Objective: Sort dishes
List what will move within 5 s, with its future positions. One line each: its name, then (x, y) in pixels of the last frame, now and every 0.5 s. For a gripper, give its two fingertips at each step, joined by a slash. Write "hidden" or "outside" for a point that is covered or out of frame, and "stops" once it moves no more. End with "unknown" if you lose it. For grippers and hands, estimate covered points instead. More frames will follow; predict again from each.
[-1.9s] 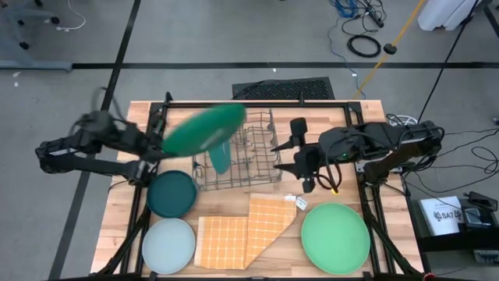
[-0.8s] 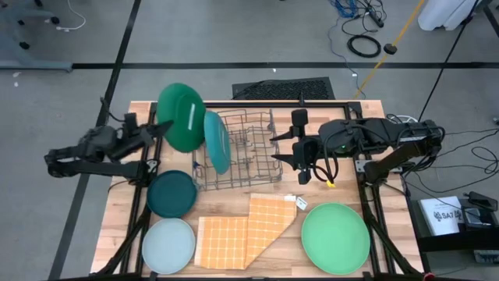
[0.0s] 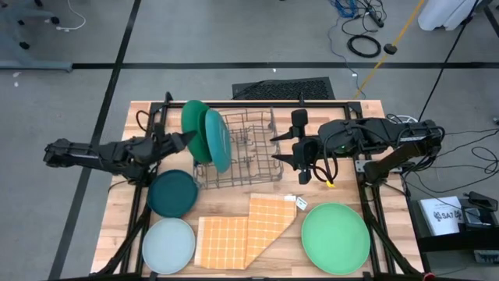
dark green plate: (198, 132) (200, 133) (203, 134) (205, 137) (206, 141) (205, 146) (204, 136) stops
robot's left gripper: (197, 132)/(198, 132) (198, 131)/(198, 131) (199, 129)/(199, 129) (204, 135)/(205, 135) (202, 134)/(205, 134) (196, 128)/(199, 128) (196, 118)/(200, 118) (205, 122)/(210, 123) (206, 122)/(213, 125) stops
robot's right gripper: (271, 155)/(270, 141) (271, 155)/(270, 141) (271, 155)/(270, 141) (267, 158)/(265, 144) (265, 157)/(263, 143) (264, 156)/(262, 142) (256, 159)/(255, 145) (235, 159)/(234, 147) (221, 160)/(220, 147) (211, 136)/(214, 121) (225, 102)/(234, 88)

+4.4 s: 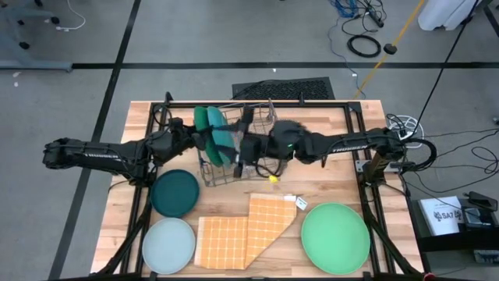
robot's left gripper: (206, 123)/(214, 126) (206, 123)/(214, 126) (204, 120)/(212, 123) (202, 109)/(207, 111) (206, 116)/(213, 119) (206, 121)/(214, 126) (201, 124)/(209, 130) (192, 126)/(201, 132) (191, 126)/(199, 133) (201, 122)/(210, 128) (213, 119)/(222, 127)
robot's right gripper: (210, 141)/(212, 127) (222, 107)/(230, 93) (225, 100)/(234, 86) (222, 108)/(230, 95) (222, 119)/(228, 105) (225, 146)/(227, 134) stops

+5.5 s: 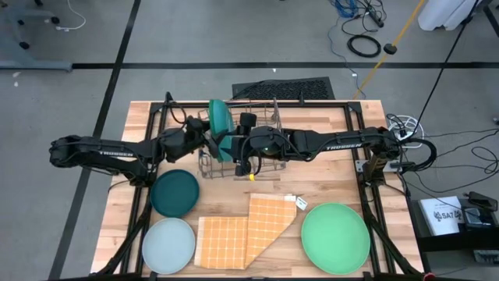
dark green plate: (218, 130) (219, 130) (220, 130) (221, 130) (219, 130) (218, 130) (213, 130) (208, 130) stops
robot's left gripper: (220, 121)/(229, 131) (220, 126)/(228, 137) (223, 134)/(230, 146) (227, 141)/(231, 154) (228, 141)/(232, 154) (225, 141)/(230, 154) (216, 141)/(220, 154) (211, 146)/(213, 160) (209, 148)/(210, 163) (198, 144)/(201, 158) (195, 141)/(198, 156)
robot's right gripper: (221, 146)/(223, 134) (222, 147)/(223, 134) (217, 136)/(219, 124) (210, 130)/(212, 118) (217, 125)/(220, 114) (219, 126)/(222, 115) (221, 126)/(224, 115) (220, 127)/(223, 116) (219, 133)/(221, 122) (225, 138)/(227, 127) (242, 148)/(243, 137)

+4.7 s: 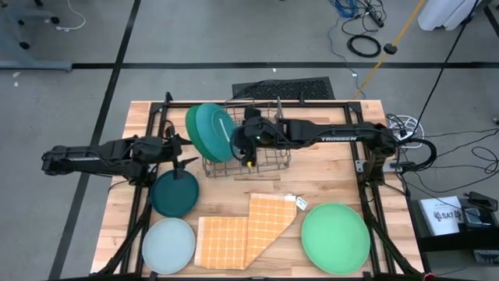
dark green plate: (205, 133) (212, 132) (218, 131) (220, 131) (223, 131) (223, 131) (223, 131) (225, 129) (228, 126) stops
turquoise plate: (217, 132) (222, 131) (226, 130) (228, 130) (230, 131) (231, 131) (231, 131) (233, 129) (236, 126) stops
wire dish rack: (246, 139) (246, 139) (246, 139) (249, 139) (252, 140) (253, 140) (253, 140) (254, 138) stops
robot's left gripper: (196, 143)/(199, 158) (198, 139)/(202, 153) (214, 139)/(217, 153) (228, 141)/(229, 156) (232, 143)/(232, 157) (232, 143)/(232, 158) (232, 143)/(232, 158) (232, 142)/(233, 157) (223, 142)/(225, 156) (218, 142)/(219, 156) (216, 143)/(218, 157)
robot's right gripper: (232, 141)/(233, 130) (244, 149)/(245, 137) (244, 151)/(244, 140) (243, 152)/(243, 140) (226, 133)/(228, 122) (221, 130)/(226, 119) (221, 129)/(225, 119) (223, 127)/(229, 117) (228, 124)/(233, 114) (226, 125)/(231, 115) (222, 129)/(227, 118)

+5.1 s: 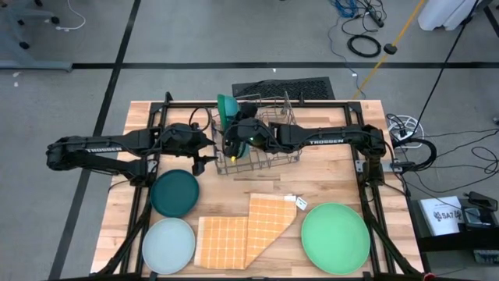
light green plate: (335, 238) (335, 238) (335, 238) (335, 238) (333, 237) (323, 234) (312, 231) (296, 225) (256, 214) (233, 215) (225, 205)
robot's left gripper: (216, 144)/(218, 158) (213, 145)/(214, 159) (210, 145)/(213, 158) (211, 145)/(213, 158) (212, 144)/(214, 158) (213, 143)/(215, 157) (213, 143)/(216, 156) (219, 144)/(219, 159) (203, 168)/(192, 184) (204, 180)/(190, 194) (204, 190)/(190, 203)
robot's right gripper: (220, 130)/(226, 117) (226, 137)/(231, 122) (266, 176)/(267, 161) (283, 224)/(289, 210) (298, 259)/(308, 248) (306, 259)/(315, 250) (309, 254)/(309, 254) (280, 249)/(280, 249) (268, 243)/(268, 243) (250, 245)/(250, 245) (243, 239)/(243, 239)

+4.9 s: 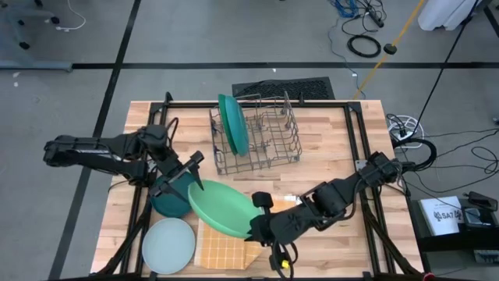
light green plate: (226, 209) (221, 191) (216, 172) (205, 148) (184, 113) (200, 127) (206, 128) (209, 130) (215, 130) stops
robot's left gripper: (203, 190)/(188, 203) (193, 200)/(190, 202) (192, 198)/(191, 199) (180, 158)/(179, 160) (171, 117)/(171, 117) (192, 123)/(193, 123) (200, 122)/(200, 122) (204, 123)/(204, 123) (210, 125)/(211, 124) (212, 121)/(214, 121) (209, 114)/(213, 115)
robot's right gripper: (245, 239)/(245, 239) (242, 237)/(242, 236) (241, 227)/(240, 213) (263, 198)/(266, 181) (265, 195)/(266, 180) stops

